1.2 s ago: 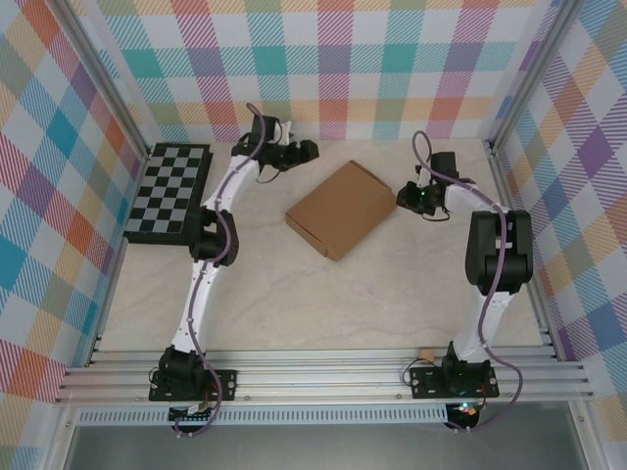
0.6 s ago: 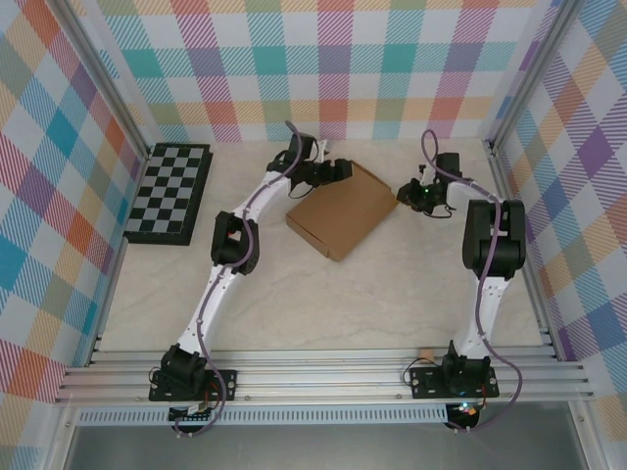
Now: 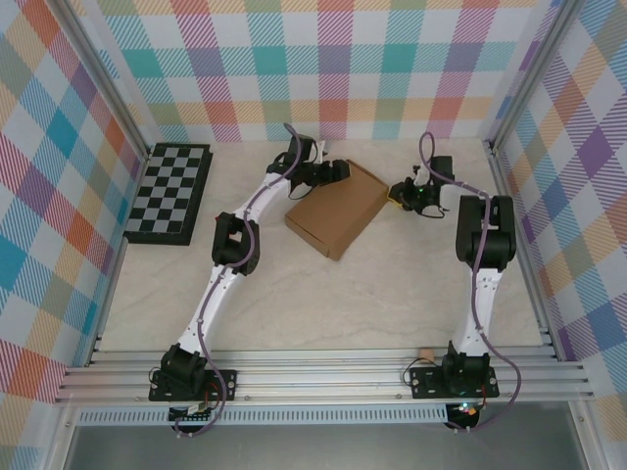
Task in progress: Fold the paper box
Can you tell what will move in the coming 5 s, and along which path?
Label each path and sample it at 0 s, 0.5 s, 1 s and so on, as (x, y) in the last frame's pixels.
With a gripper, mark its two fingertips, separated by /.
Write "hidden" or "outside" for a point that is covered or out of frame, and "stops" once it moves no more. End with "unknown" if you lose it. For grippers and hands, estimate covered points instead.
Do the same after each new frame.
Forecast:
robot's left gripper: (337, 179)/(352, 174) (336, 179)/(351, 174) (309, 184)/(328, 176) (283, 198)/(302, 190) (284, 216)/(302, 207) (280, 208)/(299, 199) (279, 203)/(299, 193) (291, 193)/(312, 186) (234, 191)/(264, 182) (194, 248)/(227, 240) (199, 237)/(231, 233)
robot's right gripper: (386, 196)/(388, 199) (383, 196)/(385, 197) (383, 219)/(386, 221) (348, 255)/(351, 256) (320, 261)/(322, 263) (308, 254)/(308, 254) (305, 252)/(305, 252) (312, 239)/(316, 243) (423, 211)/(459, 215) (425, 230)/(458, 235) (415, 227)/(446, 228)

